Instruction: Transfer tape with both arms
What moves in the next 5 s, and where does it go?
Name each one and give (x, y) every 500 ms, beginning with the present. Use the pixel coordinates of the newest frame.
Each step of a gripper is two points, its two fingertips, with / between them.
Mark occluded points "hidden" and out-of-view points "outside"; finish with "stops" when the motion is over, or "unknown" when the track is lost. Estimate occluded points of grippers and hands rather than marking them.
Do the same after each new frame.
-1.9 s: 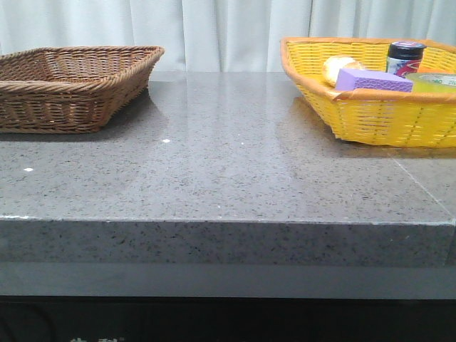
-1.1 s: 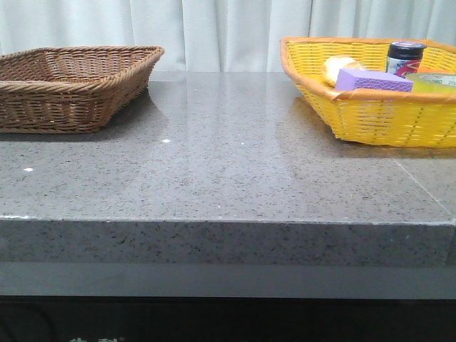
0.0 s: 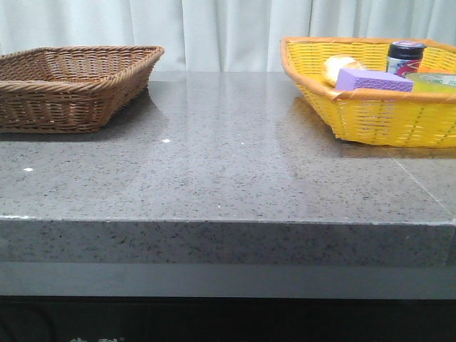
yellow tape roll: (443, 94) (443, 94) (443, 94) (443, 94) (443, 94) (443, 94) (439, 85) (420, 42) (356, 33) (234, 106) (208, 130)
robot's right gripper: outside outside outside outside outside (455, 89)/outside outside outside outside (225, 97)/(236, 91) (223, 113)/(238, 103)

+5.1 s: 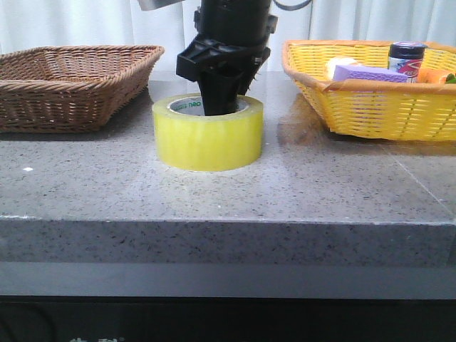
yellow tape roll: (208, 132) (208, 132) (208, 132) (208, 132) (208, 132) (208, 132) (208, 132) (215, 101) (169, 37) (79, 29) (66, 69)
robot's left gripper: outside outside outside outside outside/(212, 3) (228, 98)/(260, 111) (228, 133)/(252, 144) (235, 120)/(245, 123) (200, 20)/(209, 23) (91, 21)/(100, 23) (83, 75)/(94, 77)
robot's right gripper: (221, 112)/(238, 100) outside outside outside outside stops

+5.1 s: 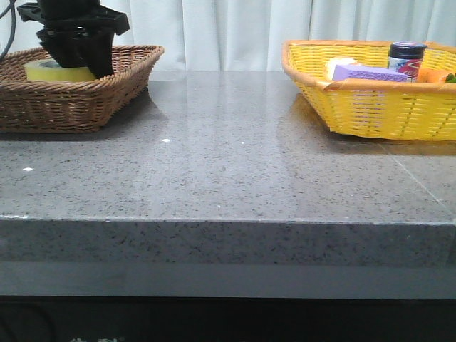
robot's left gripper: (80, 75)/(99, 78) (69, 28)/(100, 30) outside outside outside stops

